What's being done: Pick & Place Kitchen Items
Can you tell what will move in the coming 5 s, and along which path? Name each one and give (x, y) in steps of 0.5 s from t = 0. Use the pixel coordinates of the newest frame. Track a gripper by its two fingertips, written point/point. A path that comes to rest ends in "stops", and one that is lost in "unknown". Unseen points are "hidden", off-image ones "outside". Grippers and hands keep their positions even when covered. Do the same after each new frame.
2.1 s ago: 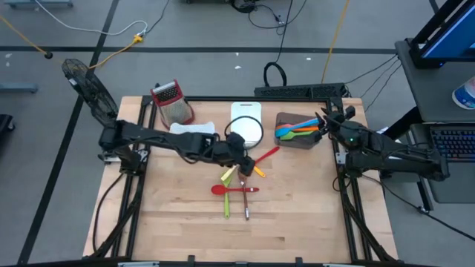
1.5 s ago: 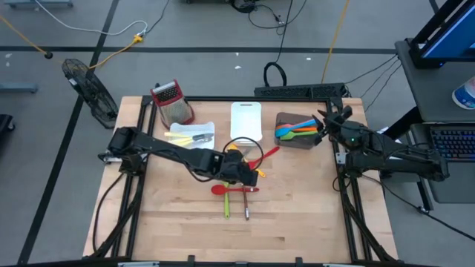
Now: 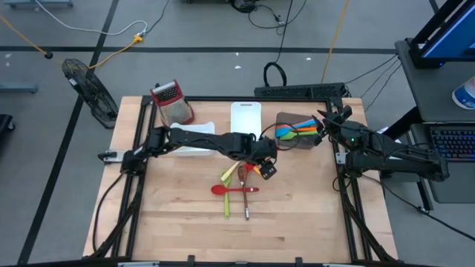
red silicone spatula: (261, 159) (261, 159) (261, 159) (264, 159) (266, 157) (269, 156) (272, 153) (275, 151) (278, 151) (276, 145) (276, 144)
robot's left gripper: (262, 155)/(270, 165) (260, 158)/(269, 167) (258, 157)/(267, 167) (256, 161)/(263, 171) (263, 162)/(265, 165) (269, 160)/(269, 161) (273, 158)/(273, 158) (274, 153)/(274, 153) (276, 153)/(277, 153) (275, 148)/(276, 149) (274, 145)/(275, 145)
robot's right gripper: (312, 115)/(317, 111) (312, 115)/(317, 111) (312, 116)/(317, 111) (312, 116)/(317, 112) (312, 116)/(317, 112) (312, 116)/(317, 112) (312, 116)/(317, 112) (312, 116)/(317, 112) (297, 131)/(299, 125) (297, 130)/(299, 124) (293, 133)/(294, 127)

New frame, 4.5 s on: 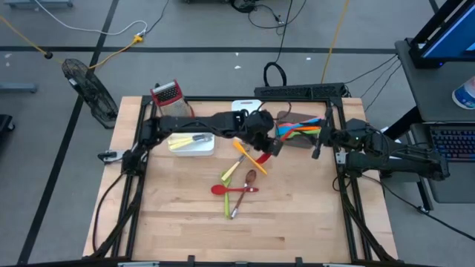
red silicone spatula: (276, 145) (276, 144) (277, 143) (277, 146) (277, 150) (276, 151) (277, 151) (283, 142) (296, 124) (305, 116) (301, 121)
robot's left gripper: (275, 148)/(276, 149) (274, 145)/(275, 145) (274, 145)/(275, 145) (276, 149)/(277, 149) (277, 154)/(278, 154) (275, 152)/(276, 152) (277, 147)/(279, 149) (272, 126)/(275, 127) (270, 120)/(273, 122) (271, 124)/(274, 125) (272, 126)/(275, 128)
robot's right gripper: (297, 130)/(299, 124) (293, 133)/(294, 127) (287, 135)/(287, 130) (283, 139)/(283, 134) (281, 140)/(281, 138) (282, 137)/(282, 137) (285, 138)/(285, 138) (294, 126)/(294, 125) (318, 107)/(318, 106) (328, 104)/(328, 104) (320, 108)/(320, 108)

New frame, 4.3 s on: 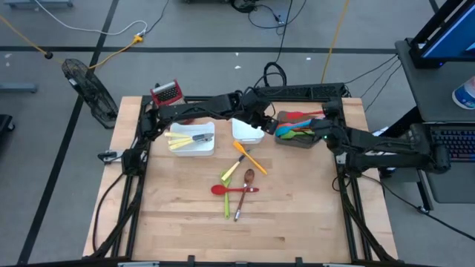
red silicone spatula: (307, 113) (303, 119) (299, 124) (298, 126) stops
robot's left gripper: (271, 124)/(274, 125) (272, 125)/(274, 127) (271, 124)/(274, 126) (272, 127)/(275, 129) (272, 127)/(275, 129) (268, 132)/(271, 134) (254, 141)/(257, 144) (247, 136)/(250, 139) (239, 136)/(241, 140) (235, 140)/(237, 144) (222, 149)/(223, 152)
robot's right gripper: (331, 102)/(331, 102) (325, 105)/(325, 105) (316, 109)/(315, 109) (312, 109)/(312, 109) (318, 108)/(316, 104) (324, 104)/(323, 100) (322, 105)/(323, 101) (315, 110)/(315, 106) (297, 125)/(298, 120) (284, 142)/(285, 137) (276, 156)/(277, 150)

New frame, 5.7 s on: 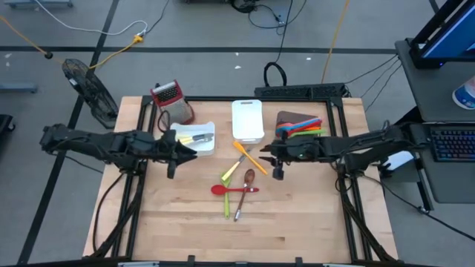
yellow silicone spatula: (249, 157) (249, 157) (249, 157) (249, 157) (249, 157) (249, 157) (247, 154) (248, 146) (260, 125) (278, 113) (295, 108)
robot's left gripper: (198, 152)/(198, 156) (191, 157)/(190, 160) (190, 159)/(190, 163) stops
robot's right gripper: (259, 157)/(260, 151) (254, 161)/(255, 156) (255, 165)/(257, 160) (256, 169)/(259, 162) (256, 167)/(260, 160) (258, 170)/(261, 163) (259, 166)/(259, 166) (253, 161)/(254, 160) (266, 140)/(266, 139) (299, 122)/(300, 121) (315, 110)/(315, 109)

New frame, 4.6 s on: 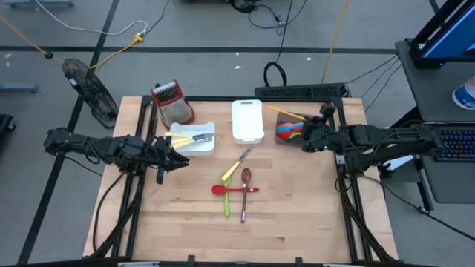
yellow silicone spatula: (282, 111) (298, 108) (304, 109) (301, 116) (297, 125) (297, 122) (295, 122) (298, 123) stops
robot's right gripper: (303, 119)/(304, 118) (318, 108)/(318, 107) (324, 105)/(324, 104) (319, 119)/(319, 118) (308, 121)/(307, 120) (308, 119)/(308, 117) (307, 117)/(306, 116) (307, 117)/(306, 116) (310, 116)/(308, 112) (311, 117)/(309, 114) (314, 116)/(312, 113)

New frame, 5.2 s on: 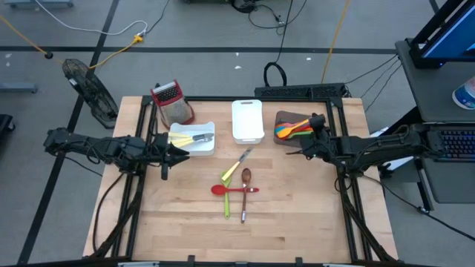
robot's left gripper: (190, 153)/(190, 157) (191, 152)/(191, 155) (185, 139)/(185, 143) (200, 139)/(200, 142) (223, 149)/(224, 153) (240, 157)/(242, 160) (242, 162)/(245, 165) (243, 162)/(246, 164) (242, 166)/(245, 168) (240, 166)/(243, 168) (238, 162)/(241, 164)
robot's right gripper: (314, 117)/(313, 113) (310, 119)/(312, 115) (293, 148)/(295, 144) (296, 152)/(298, 148) (303, 150)/(304, 146) (312, 149)/(312, 144) (316, 148)/(317, 144) (300, 154)/(300, 150) stops

